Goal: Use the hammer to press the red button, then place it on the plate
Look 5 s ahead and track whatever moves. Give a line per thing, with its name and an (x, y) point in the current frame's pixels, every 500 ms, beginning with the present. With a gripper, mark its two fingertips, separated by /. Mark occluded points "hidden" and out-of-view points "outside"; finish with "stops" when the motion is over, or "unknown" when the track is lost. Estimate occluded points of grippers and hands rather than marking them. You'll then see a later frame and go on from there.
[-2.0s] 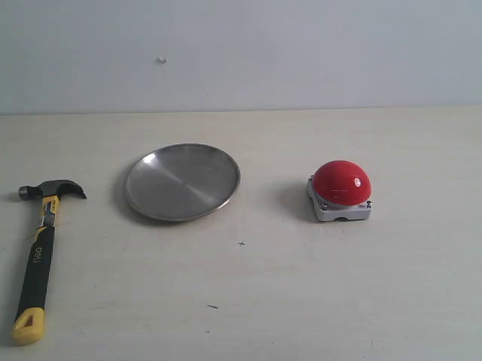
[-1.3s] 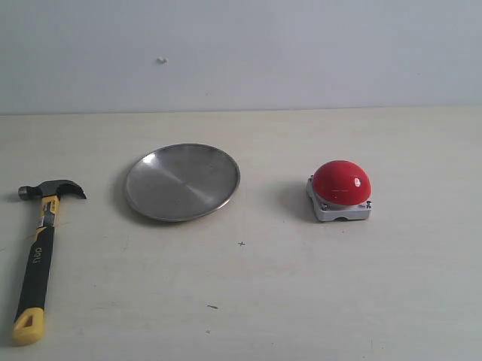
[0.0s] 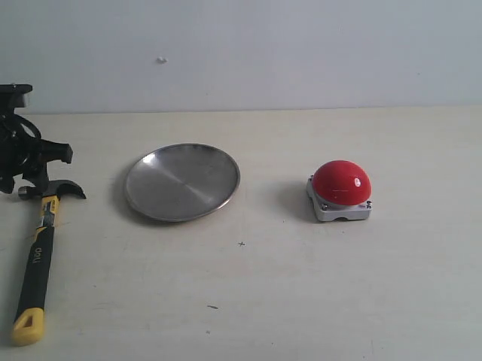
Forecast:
black and yellow hammer: (40, 256) (40, 256) (40, 256) (40, 256) (40, 256) (36, 257) (35, 240) (47, 216) (73, 193) (95, 176) (112, 164)
robot's left gripper: (12, 190)/(48, 189) (28, 205)/(63, 201) (26, 209)/(60, 204) (28, 210)/(63, 204) (31, 217)/(65, 211) (35, 223)/(68, 217) (44, 207)/(64, 205) (67, 180)/(85, 176) (86, 152)/(102, 147) (119, 134)/(132, 126) (124, 121)/(137, 114)
robot's right gripper: outside outside outside outside outside outside outside outside outside (392, 74)/(392, 74) (196, 169)/(211, 172)

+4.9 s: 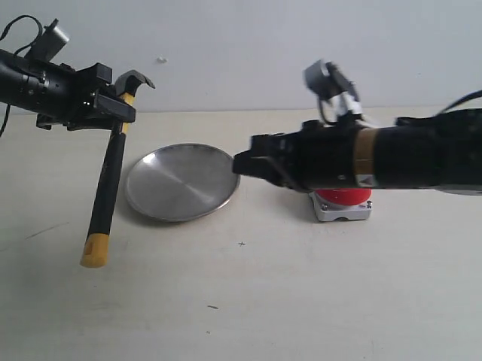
black and yellow hammer: (111, 164) (113, 163) (115, 162) (117, 162) (117, 162) (119, 162) (127, 164) (161, 137) (265, 110) (362, 143) (404, 147)
robot's left gripper: (125, 122)/(138, 115) (123, 118)/(136, 111) (130, 120)/(143, 113) (132, 119)/(145, 113) (132, 119)/(144, 112) (132, 118)/(144, 112) (127, 115)/(147, 105) (107, 105)/(130, 91) (51, 100)/(51, 100) outside outside
robot's right gripper: (229, 166)/(237, 168) (101, 167)/(145, 166) (83, 176)/(127, 174) (87, 182)/(129, 183) (85, 176)/(123, 180) (95, 176)/(112, 180) (100, 177)/(116, 182) (136, 173)/(152, 176) (230, 88)/(250, 87) (333, 149)/(355, 145) (376, 155)/(400, 150)

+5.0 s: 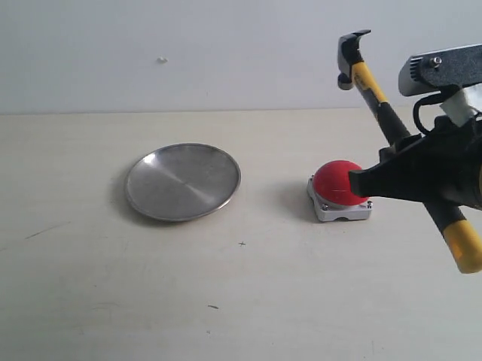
black and yellow hammer: (404, 147) (405, 173) (420, 160) (435, 147) (407, 221) (380, 152) (267, 114) (203, 144) (195, 164) (194, 170) (187, 188)
red dome button on grey base: (340, 190) (340, 190) (340, 190) (340, 190) (328, 187) (297, 171) (290, 167) stops
robot's right gripper: (376, 155)/(400, 150) (382, 180)/(403, 179) (372, 191)/(392, 190) (394, 161)/(415, 160) (389, 231)/(410, 230) (369, 158)/(388, 158) (236, 120)/(247, 128) (176, 141)/(184, 152) (180, 165)/(187, 177) (178, 165)/(185, 178) (165, 167)/(181, 193)

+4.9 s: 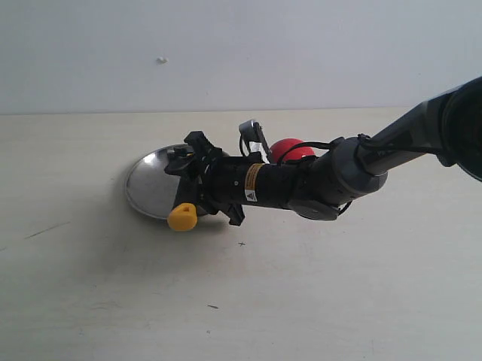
black and yellow hammer: (189, 184) (179, 201) (193, 194) (207, 188) (215, 188) (215, 196) stops
robot's right gripper: (168, 165)/(182, 190) (148, 180)/(171, 213) (165, 167)/(192, 198) (190, 165)/(220, 191) (197, 129)/(232, 150) (180, 86)/(221, 92) (188, 31)/(189, 31) (262, 136)/(262, 136) (344, 63)/(344, 63) outside outside

